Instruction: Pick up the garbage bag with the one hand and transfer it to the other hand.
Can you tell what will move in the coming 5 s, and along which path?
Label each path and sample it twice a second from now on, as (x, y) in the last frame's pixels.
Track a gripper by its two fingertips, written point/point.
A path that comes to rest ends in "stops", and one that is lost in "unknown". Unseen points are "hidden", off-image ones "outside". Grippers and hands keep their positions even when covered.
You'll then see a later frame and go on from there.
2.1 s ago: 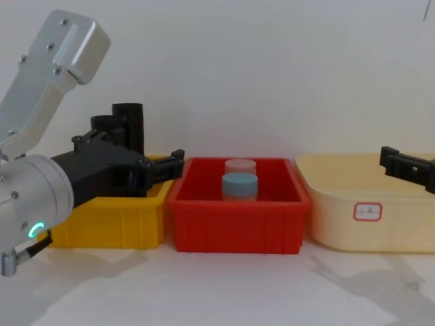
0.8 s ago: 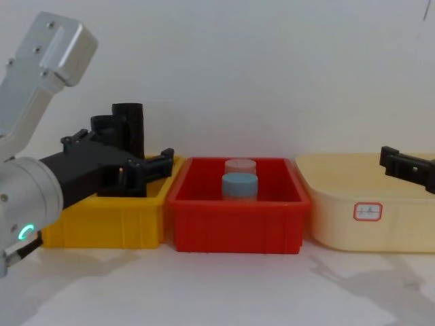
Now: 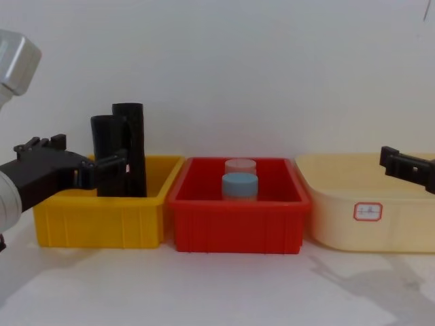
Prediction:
black garbage bag roll with label: (113, 173) (113, 173) (113, 173) (113, 173) (113, 173) (113, 173) (114, 170) (118, 158) (141, 108) (192, 57) (233, 72)
robot's left gripper: (65, 137)/(122, 153) (63, 139)/(118, 153) (63, 140)/(116, 153) (71, 138)/(121, 150) (80, 137)/(129, 149) (85, 132)/(132, 142) (98, 132)/(133, 136) (106, 123)/(129, 126) (128, 59)/(150, 62) outside (242, 13)/(266, 13)

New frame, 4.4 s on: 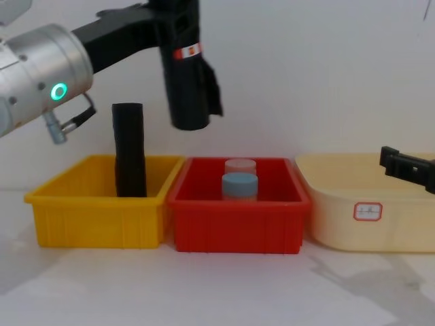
black garbage bag roll with label: (184, 54) (225, 69) (266, 84) (272, 83) (270, 80) stops
robot's left gripper: (172, 0)/(195, 2) (234, 6)/(259, 5) (262, 34)/(285, 34) (261, 31)/(285, 31) (259, 28)/(283, 28) stops
robot's right gripper: (382, 155)/outside (382, 155)/outside (382, 155)/outside (382, 155)/outside (372, 157)/(432, 145) (337, 160)/(392, 140) (318, 165)/(370, 137) (302, 163)/(352, 133) (282, 156)/(331, 129) (265, 149)/(313, 124) (250, 141)/(298, 118)

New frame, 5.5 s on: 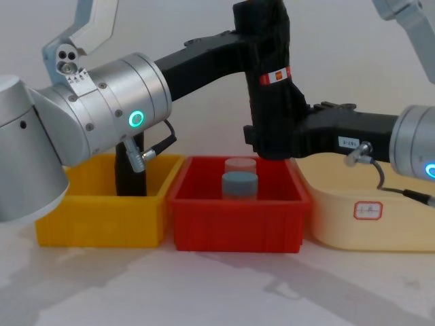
black garbage bag roll with label: (270, 79) (270, 79) (270, 79) (269, 79) (271, 76) (288, 69) (306, 65) hidden hidden hidden hidden
robot's left gripper: (258, 27)/(282, 26) (258, 27)/(282, 26) (258, 27)/(282, 26) (258, 27)/(282, 26) (259, 26)/(282, 26) (248, 27)/(295, 26) (243, 27)/(299, 26) (243, 27)/(299, 26) (243, 27)/(299, 26) (243, 27)/(299, 26) (222, 22)/(278, 22)
robot's right gripper: (245, 135)/(293, 112) (244, 126)/(292, 106) (237, 124)/(285, 109) (236, 124)/(268, 114) (243, 119)/(267, 110) (257, 111)/(281, 101) (300, 106)/(324, 98) (369, 109)/(393, 103) (427, 107)/outside outside (401, 40)/outside

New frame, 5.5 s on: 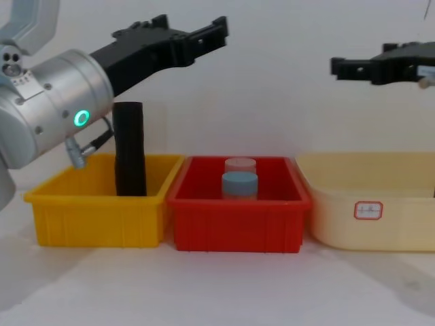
toothpick jar with blue lid: (239, 202) (239, 202) (239, 202) (239, 202) (239, 202) (239, 202) (237, 197) (234, 191) (247, 179) (284, 157) (321, 135)
robot's left gripper: (167, 18)/(224, 23) (97, 27)/(157, 37) (25, 39)/(90, 53) outside/(61, 60) outside/(52, 62) outside/(49, 62) stops
robot's right gripper: (331, 66)/(380, 50) (260, 107)/(304, 89) (223, 136)/(263, 119) (210, 146)/(248, 132) (210, 158)/(247, 143) (217, 173)/(254, 157) (220, 191)/(256, 176) (220, 185)/(246, 175) (217, 159)/(241, 153) (236, 113)/(261, 108) (295, 85)/(321, 81)

